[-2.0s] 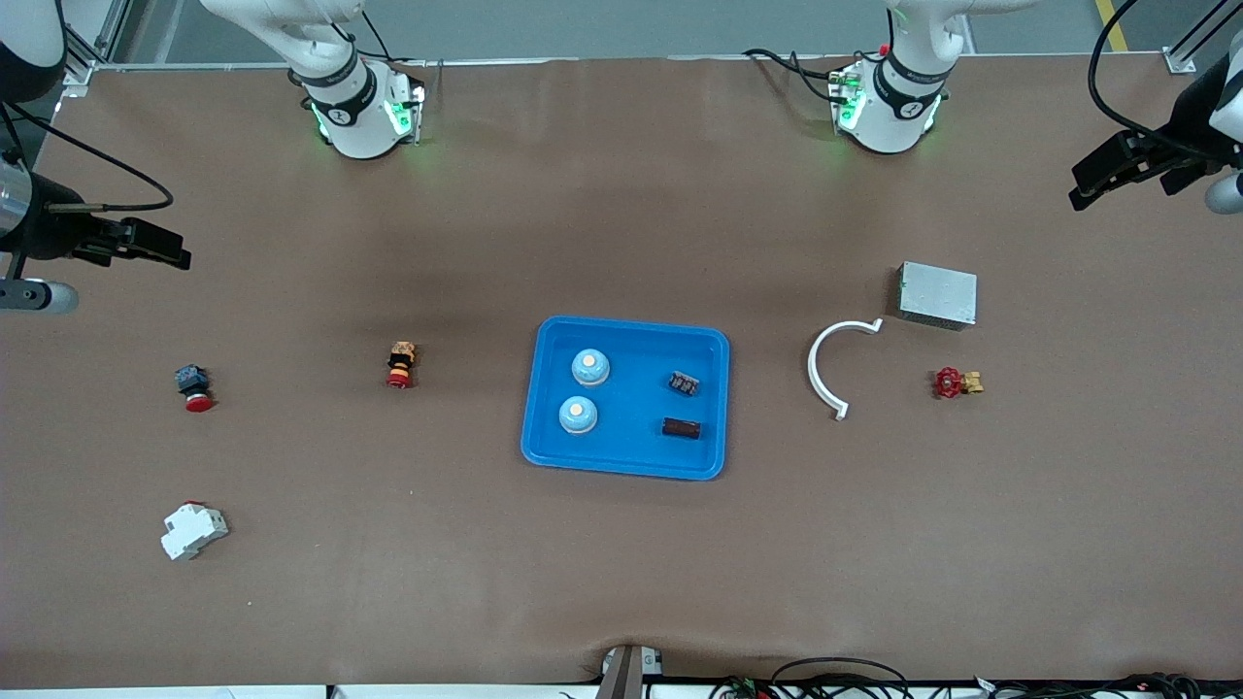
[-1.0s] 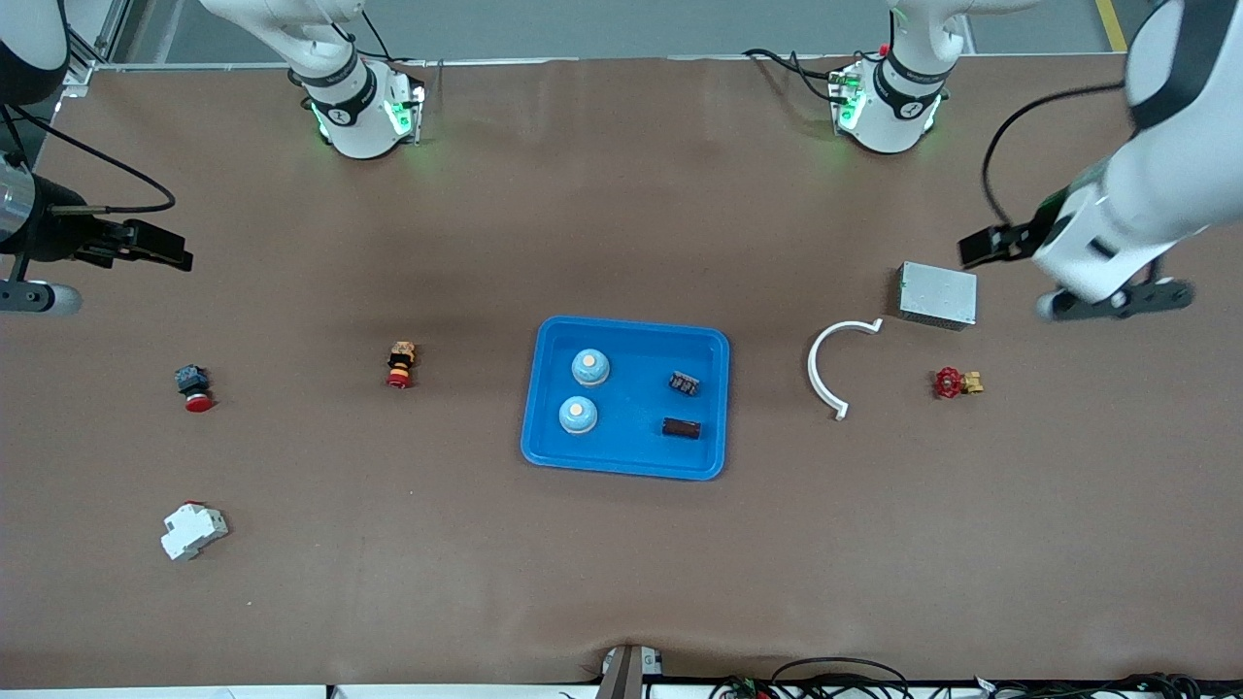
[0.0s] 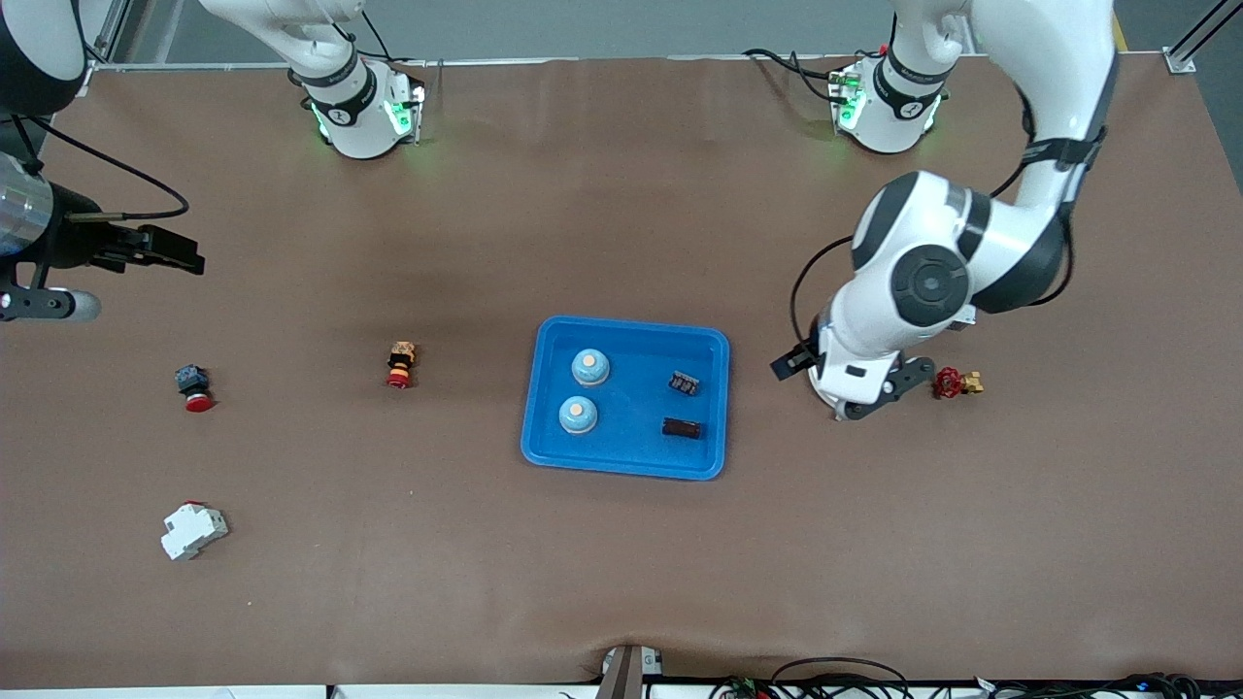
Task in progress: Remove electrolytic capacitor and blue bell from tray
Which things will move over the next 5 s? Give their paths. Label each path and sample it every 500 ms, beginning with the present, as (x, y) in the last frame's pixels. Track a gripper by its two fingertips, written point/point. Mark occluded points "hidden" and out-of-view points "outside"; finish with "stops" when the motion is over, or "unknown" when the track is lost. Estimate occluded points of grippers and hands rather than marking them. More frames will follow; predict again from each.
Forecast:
small black and grey component: (684, 382) (684, 382) (684, 382) (685, 382) (699, 382) (707, 382) hidden (872, 365) stops
robot's left gripper: (785, 366)/(833, 338) (721, 388)/(749, 357) (685, 394)/(705, 366) (672, 399)/(690, 373) (670, 389)/(679, 375) (743, 385)/(752, 368) (833, 367)/(843, 351) (869, 369)/(879, 353) (859, 374)/(868, 357) (854, 397)/(873, 354) (758, 414)/(766, 363)
robot's right gripper: (129, 266)/(202, 267) (142, 272)/(214, 272) (151, 276)/(222, 276) (202, 295)/(272, 296) (291, 305)/(358, 312) (396, 301)/(458, 313) (497, 312)/(556, 321) (518, 340)/(574, 345) (529, 360)/(583, 362) (552, 362)/(604, 362) (557, 366)/(607, 365)

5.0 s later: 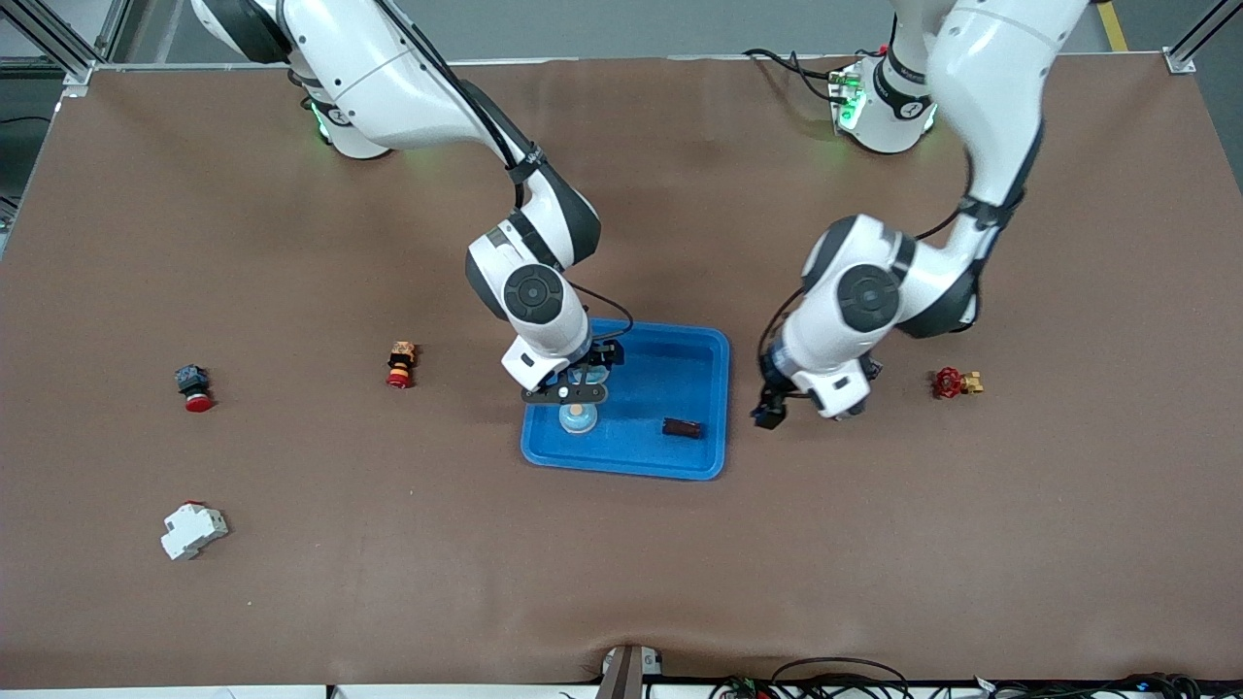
light blue bell: (590, 367) (590, 367) (590, 367) (590, 367) (590, 367) (543, 363) (446, 349) (336, 361) (326, 384) stops
dark cylindrical electrolytic capacitor: (682, 427) (682, 427) (682, 427) (682, 423) (716, 425) (830, 402) (927, 390) (978, 385) (1015, 388) (1018, 398) (1016, 406)
robot's left gripper: (754, 415)/(762, 363) (696, 446)/(695, 394) (683, 439)/(683, 393) (678, 433)/(678, 415) (713, 436)/(713, 418) (825, 409)/(829, 391) (922, 395)/(929, 379) (965, 393)/(976, 380) (1005, 390)/(1018, 378) (1010, 400)/(1023, 390) (1014, 422)/(1044, 400)
robot's right gripper: (557, 367)/(607, 365) (568, 365)/(617, 361) (567, 366)/(616, 361) (576, 367)/(609, 364) (573, 365)/(608, 361) (513, 362)/(549, 351) (420, 350)/(454, 333) (313, 371)/(342, 348) (305, 394)/(330, 370) stops

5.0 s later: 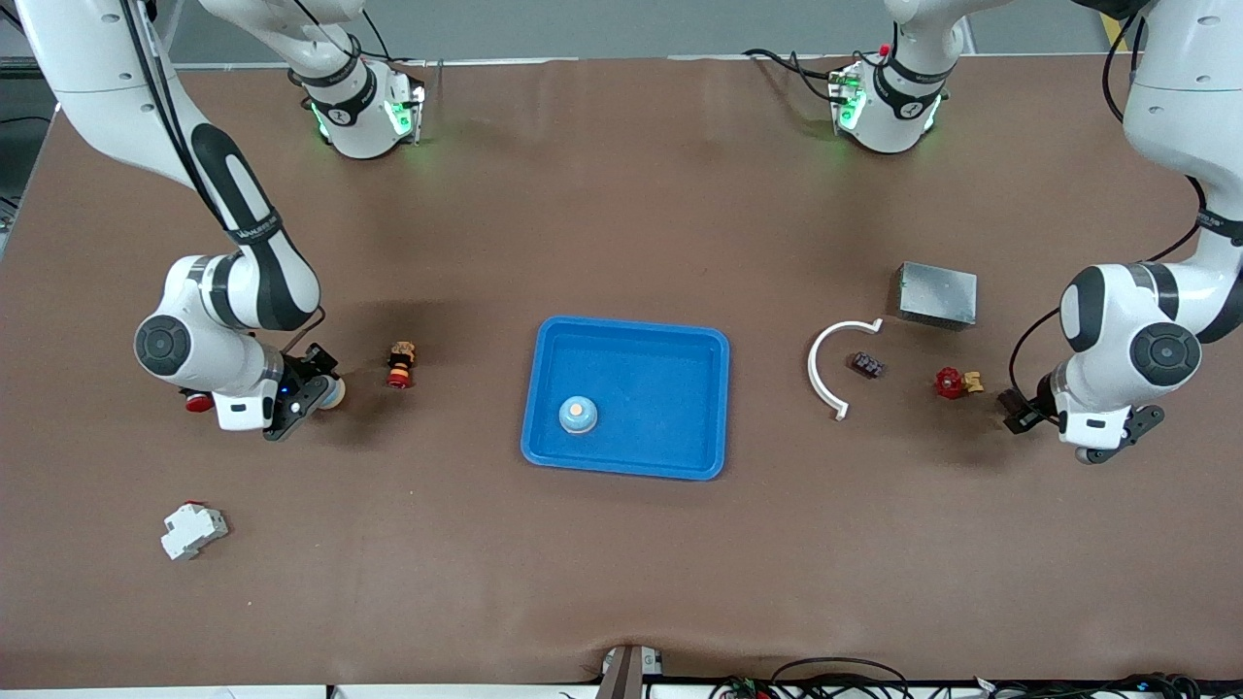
robot's left gripper: (1014, 423)/(1045, 400) (1015, 430)/(1062, 399) (1016, 413)/(1081, 391) (1050, 378)/(1130, 359) (1052, 329)/(1135, 313) (1070, 259)/(1154, 246) (1061, 225)/(1144, 215) (1055, 223)/(1137, 215) stops
robot's right gripper: (308, 402)/(332, 377) (308, 403)/(333, 377) (299, 404)/(334, 367) (310, 386)/(350, 354) (363, 360)/(413, 342) (426, 342)/(481, 342) (482, 348)/(535, 360) (536, 382)/(587, 394) (541, 405)/(592, 413) (545, 412)/(595, 416) (547, 414)/(598, 414)

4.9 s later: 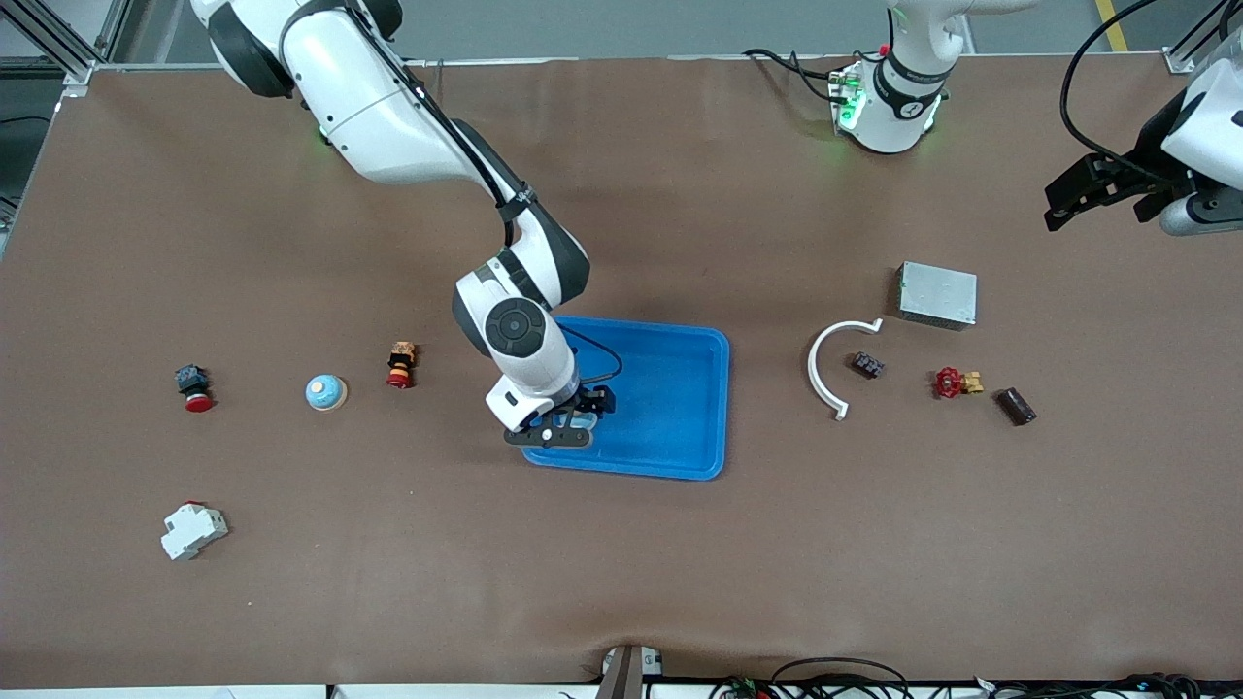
light blue bell: (577, 414) (577, 414) (577, 414) (577, 414) (577, 414) (575, 410) (516, 403) (456, 395) (445, 390) stops
robot's right gripper: (548, 413)/(599, 414) (546, 417)/(597, 416) (549, 418)/(600, 417) (560, 420)/(593, 420) (561, 421)/(594, 420) (554, 412)/(588, 411) (497, 408)/(533, 400) (434, 411)/(468, 397) (420, 405)/(452, 390) (427, 401)/(456, 384) (432, 398)/(460, 381)

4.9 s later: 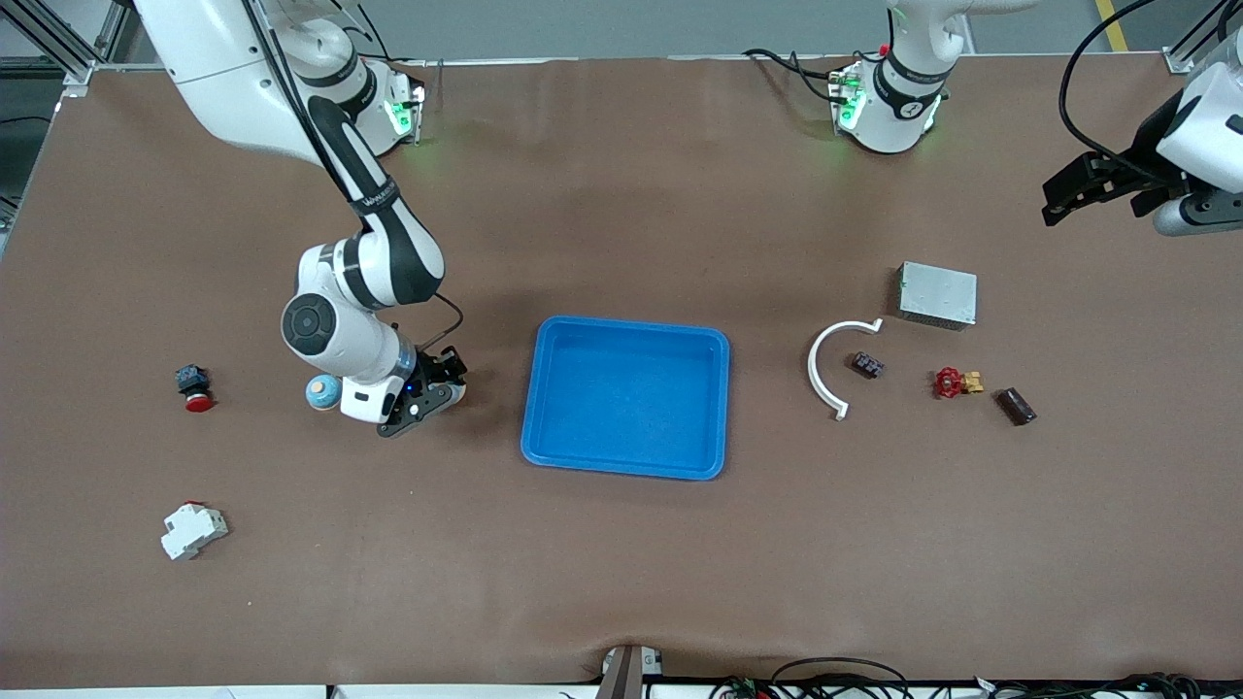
robot's left gripper: (1049, 220)/(1130, 211) (1043, 220)/(1125, 213) (1040, 222)/(1120, 217) (1042, 235)/(1121, 230) (1041, 240)/(1120, 234) (1047, 238)/(1127, 232) (1050, 237)/(1130, 231) (1052, 234)/(1133, 228) (1050, 221)/(1131, 215) (1049, 214)/(1131, 212) (1061, 212)/(1144, 213)
robot's right gripper: (431, 399)/(459, 381) (433, 399)/(460, 380) (431, 400)/(463, 378) (425, 393)/(468, 367) (414, 341)/(465, 320) (346, 291)/(404, 273) (245, 263)/(311, 250) (142, 270)/(216, 265) (83, 288)/(160, 288) (73, 278)/(149, 279) (73, 270)/(151, 270)

